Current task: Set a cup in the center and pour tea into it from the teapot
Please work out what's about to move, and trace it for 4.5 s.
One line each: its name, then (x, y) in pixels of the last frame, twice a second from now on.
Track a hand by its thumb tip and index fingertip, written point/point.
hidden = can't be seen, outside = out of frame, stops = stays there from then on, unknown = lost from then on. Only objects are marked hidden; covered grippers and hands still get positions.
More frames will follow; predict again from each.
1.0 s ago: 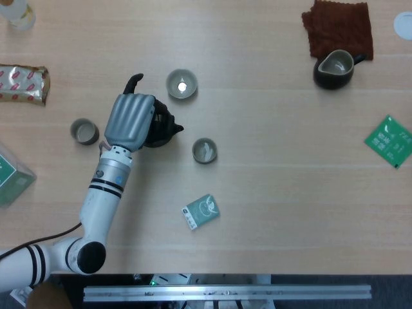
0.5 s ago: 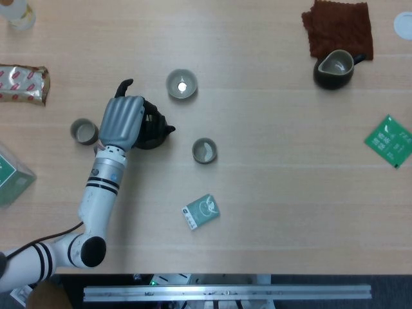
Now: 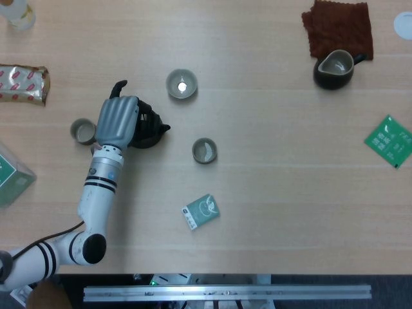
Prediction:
five-fingered robot hand: (146, 119)/(152, 116) (144, 120)/(149, 117) (142, 122)/(146, 118) (144, 122)/(145, 116) (145, 121)/(146, 104) (146, 121)/(148, 95) (138, 123)/(139, 86) (101, 133)/(103, 93) (75, 152)/(76, 110) (64, 164)/(64, 122)

